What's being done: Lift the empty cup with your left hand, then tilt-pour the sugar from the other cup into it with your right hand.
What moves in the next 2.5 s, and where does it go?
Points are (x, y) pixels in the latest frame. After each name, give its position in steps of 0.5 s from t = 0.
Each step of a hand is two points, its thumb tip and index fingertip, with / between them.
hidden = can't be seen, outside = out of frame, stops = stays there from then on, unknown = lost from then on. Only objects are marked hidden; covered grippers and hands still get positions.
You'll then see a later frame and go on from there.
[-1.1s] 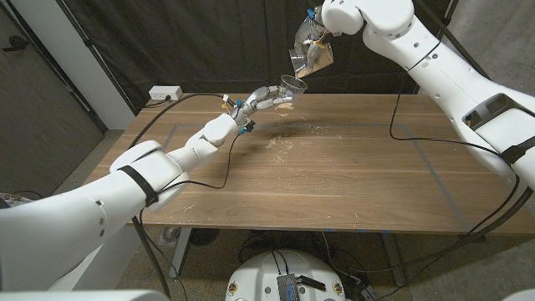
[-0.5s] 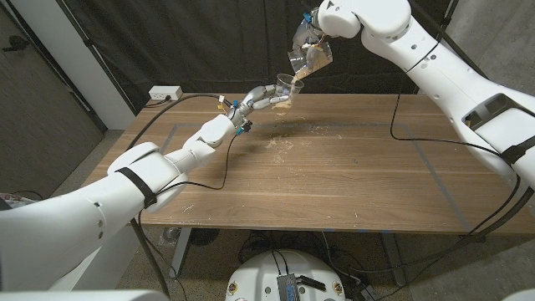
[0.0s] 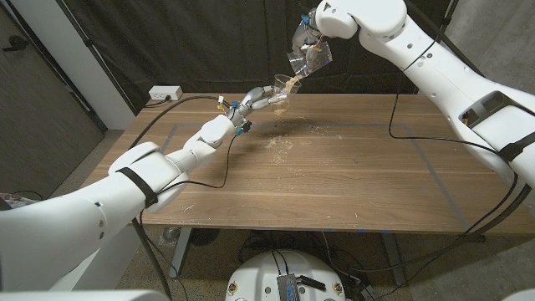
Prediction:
clear plastic cup: (283, 93) (281, 90) (279, 87) (276, 85) (268, 84) (262, 83)
clear plastic pouch: (309, 58) (313, 48) (317, 39) (324, 33) (341, 41) (354, 48)
left robot hand: (279, 89)/(286, 97) (277, 86)/(284, 94) (276, 83)/(282, 90) (273, 81)/(278, 87) (265, 81)/(270, 86) (259, 80)/(263, 84)
right robot hand: (297, 54)/(308, 66) (303, 41)/(311, 55) (309, 28)/(313, 45) (318, 19)/(318, 37) (338, 29)/(335, 42) (354, 37)/(348, 47)

